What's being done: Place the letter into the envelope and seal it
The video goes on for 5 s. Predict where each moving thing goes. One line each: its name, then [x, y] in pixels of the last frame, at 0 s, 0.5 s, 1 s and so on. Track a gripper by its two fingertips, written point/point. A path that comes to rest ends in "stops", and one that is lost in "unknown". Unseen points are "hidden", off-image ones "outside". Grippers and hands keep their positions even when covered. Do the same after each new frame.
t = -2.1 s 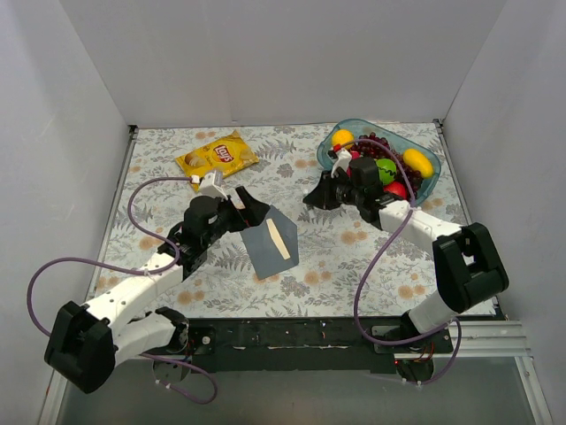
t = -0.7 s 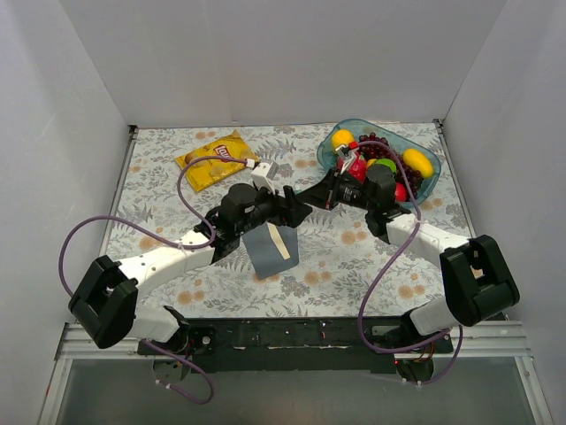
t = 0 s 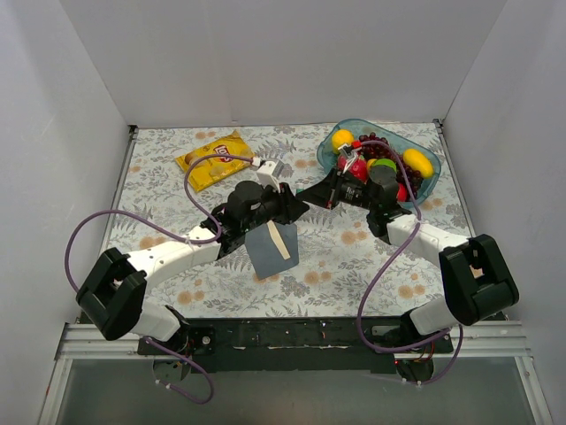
green and white glue stick: [301, 196] [298, 199] [298, 200] [299, 201] [304, 207] [308, 213] stops
robot's left gripper: [304, 205]/[308, 206] [300, 207]/[305, 209] [300, 208]/[305, 210] [302, 210]/[307, 212] [300, 214]/[318, 221] [301, 216]/[320, 223] [300, 216]/[322, 224] [299, 215]/[321, 224] [301, 218]/[318, 225] [311, 223]/[316, 226] [311, 224]/[316, 226]
robot's right gripper: [297, 195]/[297, 195] [295, 198]/[296, 197] [295, 196]/[298, 195] [293, 197]/[296, 197] [299, 207]/[300, 206] [303, 209]/[305, 208] stops

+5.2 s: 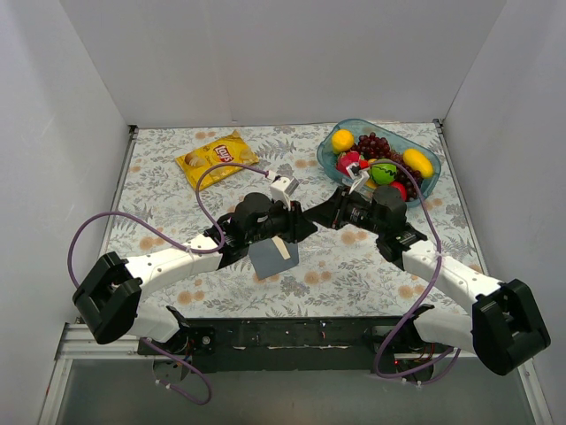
green and white glue stick: [307, 217] [310, 219] [312, 220] [313, 220] [313, 220] [313, 220] [314, 220] [314, 219] [314, 216] [314, 211] [315, 203]

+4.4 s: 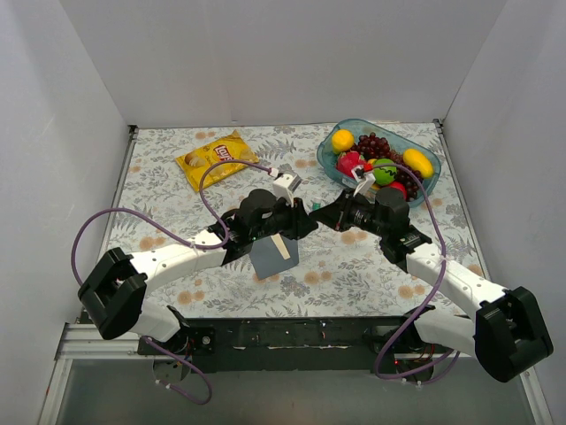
grey-blue envelope with letter: [269, 241] [269, 241] [269, 241] [269, 241] [269, 241] [269, 241] [269, 241] [261, 256] [251, 267] stops
green and white glue stick: [314, 212] [315, 204] [316, 200] [319, 198] [319, 201] [318, 207] [317, 213] stops
robot's left gripper: [313, 222]/[317, 224] [313, 223]/[317, 225] [312, 257]/[316, 259] [237, 214]/[242, 213] [207, 218]/[212, 215] [218, 224]/[223, 221] [218, 224]/[222, 221] [193, 245]/[197, 245] [192, 237]/[196, 237] [227, 222]/[232, 219] [224, 217]/[230, 215]
robot's right gripper: [312, 214]/[312, 214] [312, 211]/[313, 210] [319, 171]/[322, 171] [319, 192]/[321, 191] [316, 206]/[318, 205] [314, 215]/[316, 214] [314, 217]/[315, 216] stops

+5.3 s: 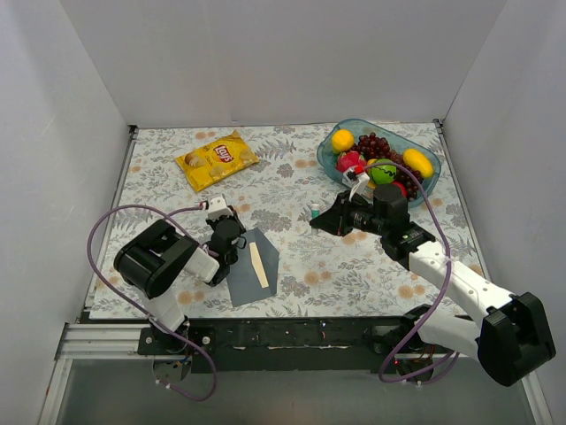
grey-blue envelope with letter: [251, 267] [251, 267] [251, 267] [251, 267] [251, 267] [251, 267] [251, 267] [251, 267] [252, 266] [260, 259] [268, 259]
robot's left gripper: [229, 212]/[234, 210] [238, 209]/[243, 208] [239, 214]/[244, 212] [236, 216]/[246, 213] [231, 216]/[250, 211] [229, 203]/[256, 194] [221, 206]/[248, 197] [232, 250]/[251, 243] [228, 259]/[244, 249] [239, 251]/[254, 242] [247, 250]/[263, 241]

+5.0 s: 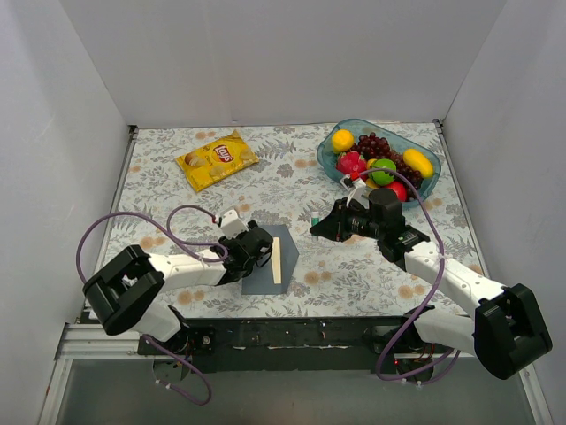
green and white glue stick: [315, 225] [316, 224] [309, 225] [305, 226] [304, 227] [303, 227] [303, 232] [303, 238] [302, 234] [306, 232] [309, 230]
robot's left gripper: [247, 250]/[264, 241] [253, 224]/[279, 215] [271, 202]/[298, 207] [283, 210]/[309, 217] [290, 209]/[309, 214] [303, 214]/[308, 215] [305, 219]/[310, 221] [302, 219]/[315, 229] [290, 208]/[311, 217] [276, 198]/[302, 201] [281, 204]/[306, 207]
robot's right gripper: [312, 228]/[314, 228] [313, 226]/[315, 226] [307, 228]/[308, 227] [300, 228]/[301, 227] [299, 229]/[301, 227] [299, 229]/[301, 227] [298, 234]/[299, 232] [299, 243]/[299, 240] [300, 236]/[301, 234] [303, 234]/[304, 232] [305, 232]/[307, 230]

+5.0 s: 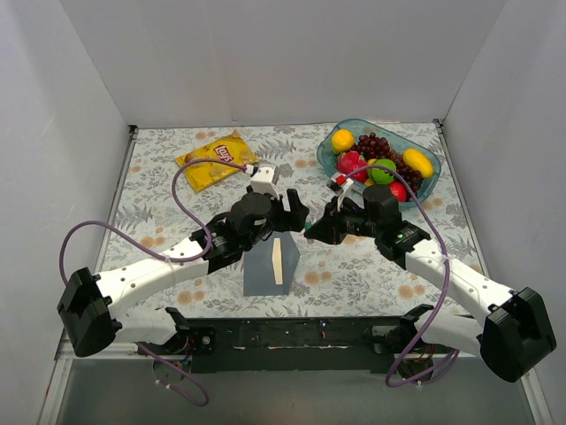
green and white glue stick: [309, 230] [309, 230] [309, 230] [309, 230] [308, 235] [307, 245] [305, 231] [307, 227] [308, 227] [307, 229] [306, 242]
robot's left gripper: [283, 205]/[308, 208] [295, 210]/[317, 215] [298, 211]/[316, 215] [305, 213]/[312, 214] [308, 217]/[314, 219] [313, 224]/[325, 242] [285, 198]/[312, 211] [287, 200]/[315, 207] [294, 205]/[316, 211] [308, 210]/[312, 212] [313, 222]/[320, 230]
robot's right gripper: [305, 232]/[307, 230] [305, 232]/[307, 230] [305, 232]/[307, 230] [305, 232]/[307, 230] [305, 235]/[306, 233] [304, 254]/[303, 252] [300, 231]/[301, 229] [304, 227]/[305, 225] [304, 227]/[305, 225] [303, 227]/[305, 226] [303, 243]/[303, 240]

